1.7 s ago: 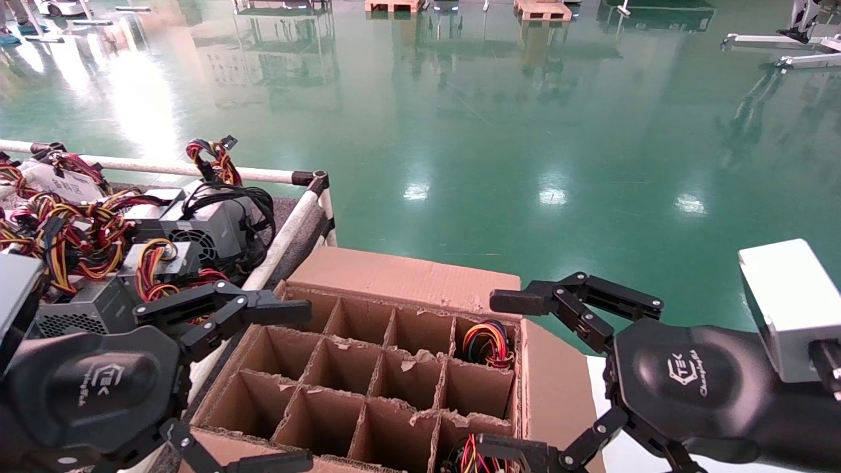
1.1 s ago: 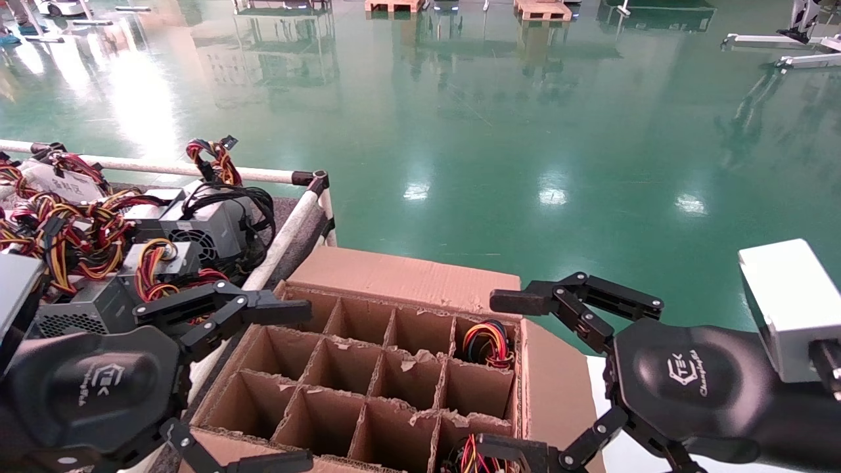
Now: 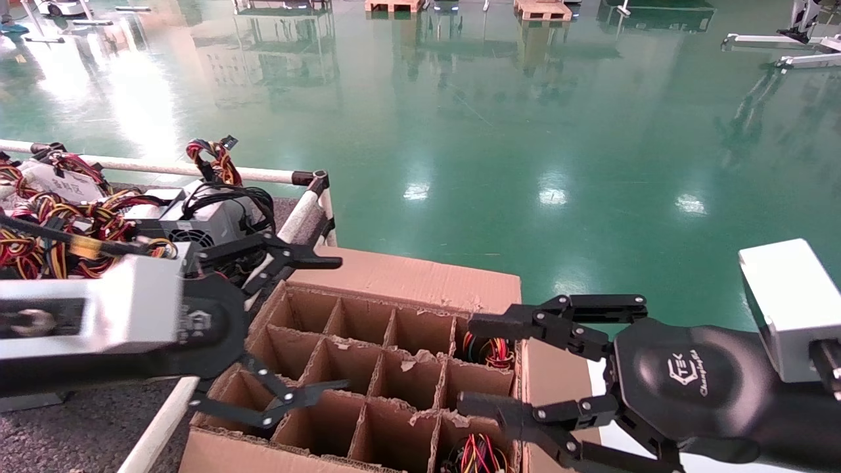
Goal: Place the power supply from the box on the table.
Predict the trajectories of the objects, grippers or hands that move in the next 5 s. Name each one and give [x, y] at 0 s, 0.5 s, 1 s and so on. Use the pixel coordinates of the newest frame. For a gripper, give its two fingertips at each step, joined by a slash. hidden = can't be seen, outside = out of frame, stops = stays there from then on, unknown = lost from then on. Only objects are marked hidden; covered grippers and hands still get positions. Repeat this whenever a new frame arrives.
robot's left gripper: [364, 373]/[359, 281] [405, 362]/[398, 285] [445, 343]/[435, 272] [456, 335]/[446, 265] [470, 326]/[461, 260] [483, 334]/[476, 272] [481, 342]/[479, 283] [482, 335]/[480, 279] [488, 335]/[487, 279] [490, 330]/[489, 275] [495, 330]/[495, 276]
robot's right gripper: [593, 452]/[592, 354] [580, 421]/[581, 375] [578, 402]/[578, 391] stops

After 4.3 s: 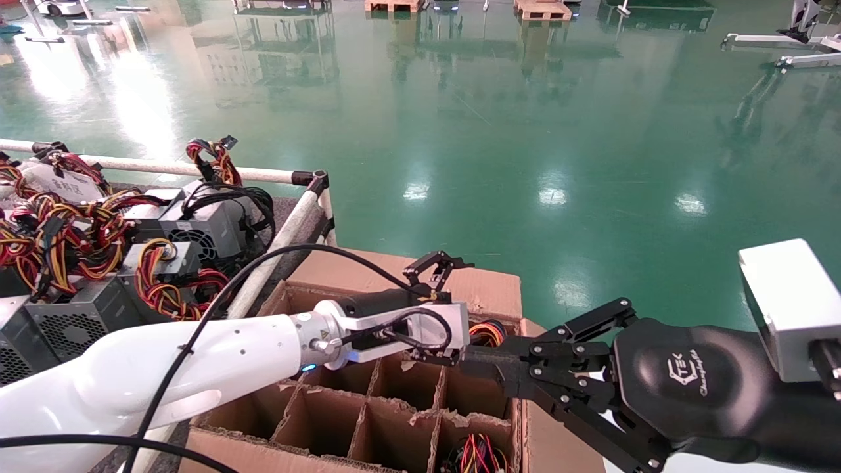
grey power supply with coloured cables: [481, 368] [481, 368] [481, 368] [481, 368] [481, 367] [482, 364] [483, 358] [490, 343] [495, 287] [465, 150] [354, 49]
robot's left gripper: [489, 332]/[488, 276] [492, 330]/[492, 275] [500, 329]/[500, 275] [504, 330]/[505, 276] [508, 328]/[508, 278] [511, 318]/[511, 282] [515, 307]/[514, 292] [535, 275]/[535, 271] [556, 178]/[556, 174] outside outside

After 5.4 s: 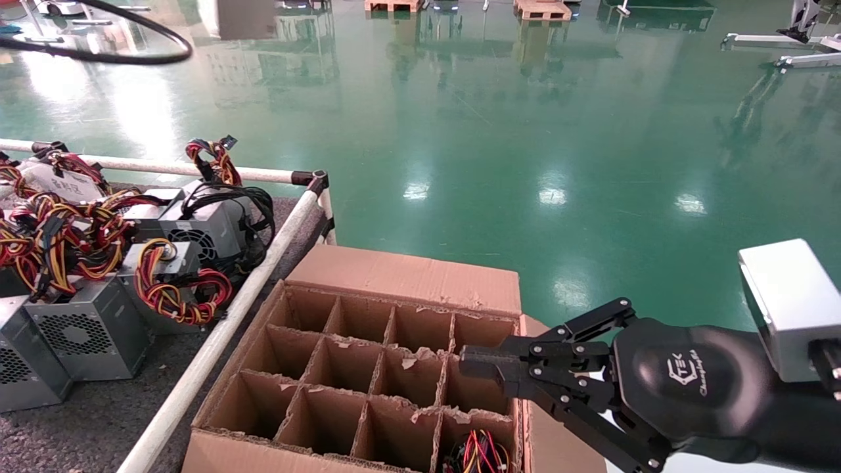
grey power supply with coloured cables: [239, 3] [139, 22] [40, 42] [4, 55] hidden hidden hidden hidden hidden [8, 192] [8, 192]

